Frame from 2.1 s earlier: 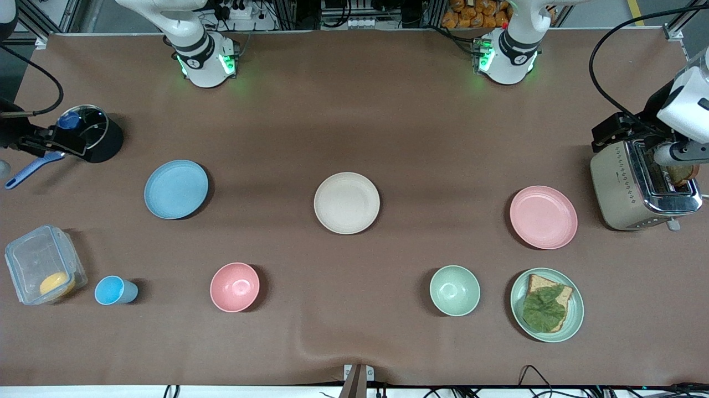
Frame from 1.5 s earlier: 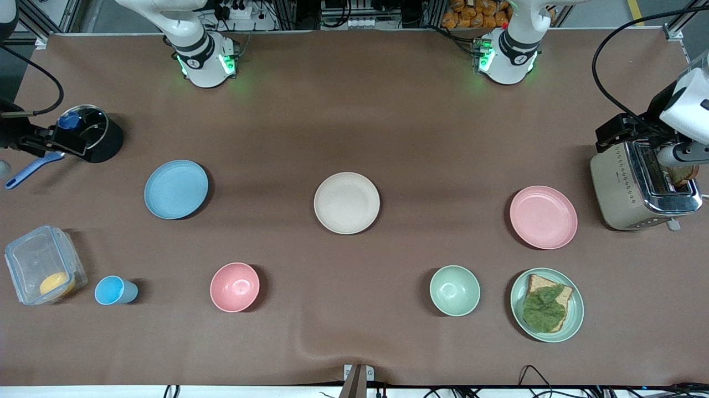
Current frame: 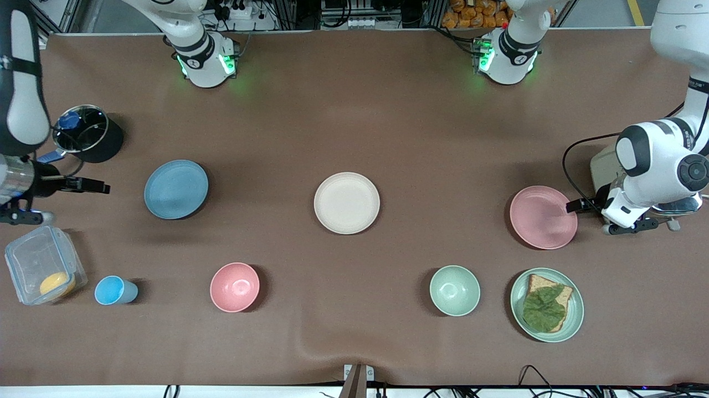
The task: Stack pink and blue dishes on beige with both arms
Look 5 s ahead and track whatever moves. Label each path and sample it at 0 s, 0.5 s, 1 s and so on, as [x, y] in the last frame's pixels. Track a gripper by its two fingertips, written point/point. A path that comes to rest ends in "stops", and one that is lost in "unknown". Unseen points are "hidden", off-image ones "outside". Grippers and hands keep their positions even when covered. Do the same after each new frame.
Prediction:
blue plate: [176, 189] [176, 189] [176, 189] [176, 189] [179, 189] [183, 190] [185, 194] [181, 196] [185, 196] [218, 200] [241, 201]
pink plate: [543, 217] [543, 217] [543, 217] [544, 217] [526, 218] [473, 210] [393, 191] [358, 192] [350, 194] [348, 196] [346, 198]
robot's left gripper: [569, 211]/[597, 206] [564, 212]/[591, 207] [566, 211]/[584, 208] [570, 212]/[574, 211] [559, 218]/[560, 218] [512, 206]/[513, 206] [425, 187]/[427, 187] [387, 188]/[388, 188] [379, 191]/[380, 190] [375, 192]/[377, 192] [375, 195]/[376, 195]
robot's right gripper: [75, 187]/[107, 189] [101, 194]/[129, 190] [123, 198]/[148, 194] [134, 198]/[158, 194] [146, 197]/[163, 194] [158, 195]/[159, 194] [156, 195]/[157, 195] [150, 197]/[151, 197] [152, 197]/[153, 196] [183, 198]/[185, 198] [213, 196]/[214, 197]

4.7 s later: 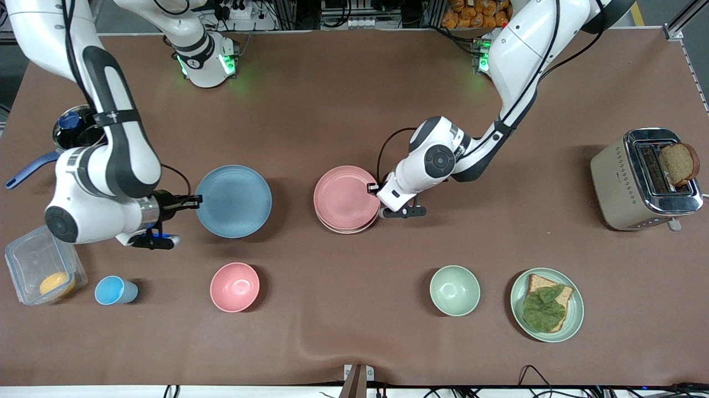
blue plate: [234, 201] [246, 201] [244, 202] [259, 198] [287, 196] [321, 195] [349, 194] stops
robot's left gripper: [375, 194]/[377, 194] [375, 196]/[376, 196] [374, 198]/[380, 198] [370, 205]/[395, 203] [469, 215]/[504, 211] [544, 194]/[585, 189] [559, 168]/[603, 162] [571, 160]/[617, 155] [586, 158]/[634, 154] stops
robot's right gripper: [200, 198]/[201, 198] [212, 197]/[214, 197] [209, 197]/[211, 197] [216, 195]/[217, 195] [265, 184]/[267, 184] [307, 184]/[308, 184] [319, 188]/[320, 188] [318, 188]/[322, 189] [305, 191]/[328, 193] [255, 206]/[282, 211] [178, 210]/[209, 216]

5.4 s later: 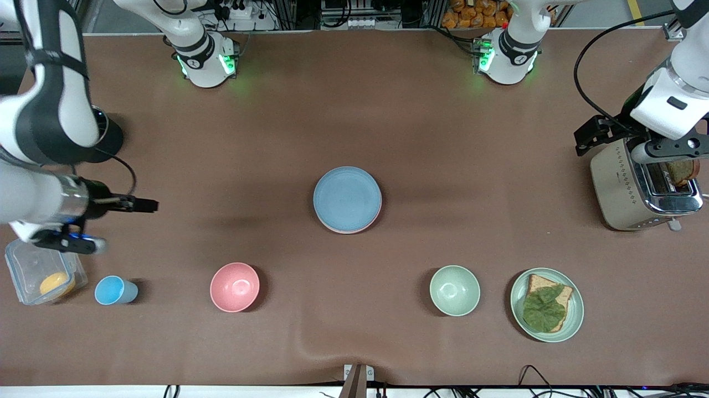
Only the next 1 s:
robot's right gripper: [121, 201]/[156, 206] [57, 161]/[96, 168] [50, 159]/[89, 166]

